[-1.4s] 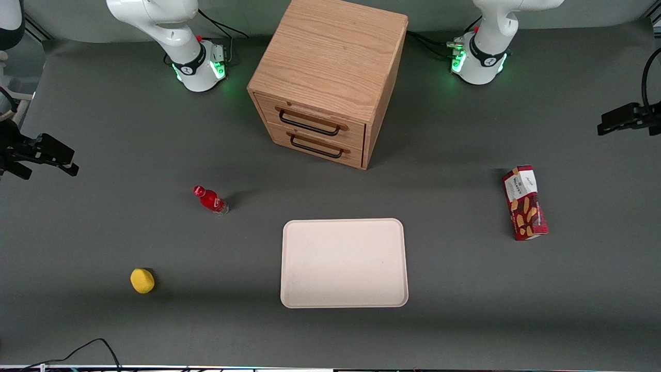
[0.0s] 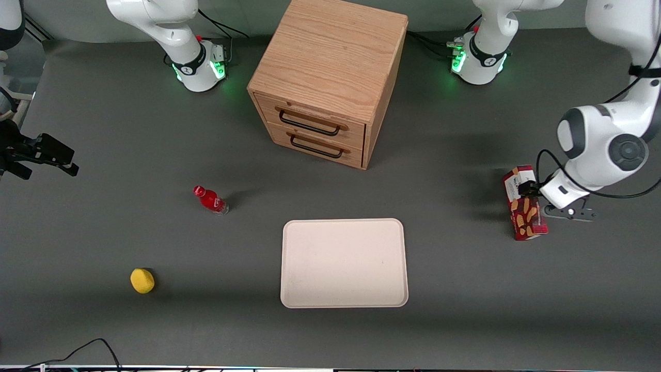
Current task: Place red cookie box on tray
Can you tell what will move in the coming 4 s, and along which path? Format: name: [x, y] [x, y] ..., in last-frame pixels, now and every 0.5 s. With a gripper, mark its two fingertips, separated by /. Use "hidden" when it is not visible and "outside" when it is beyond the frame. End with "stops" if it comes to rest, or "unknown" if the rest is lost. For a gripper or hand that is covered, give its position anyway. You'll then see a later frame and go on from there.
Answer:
red cookie box: [526, 204] [534, 204] [529, 207] [478, 222] [428, 237] [399, 257] stops
right gripper: [521, 192]/[519, 187] [529, 194]/[528, 189] [523, 198]/[522, 193] [471, 212]/[470, 207] [419, 226]/[418, 221] [393, 249]/[391, 243] [402, 240]/[401, 233] [520, 174]/[521, 162] [571, 120]/[575, 106]

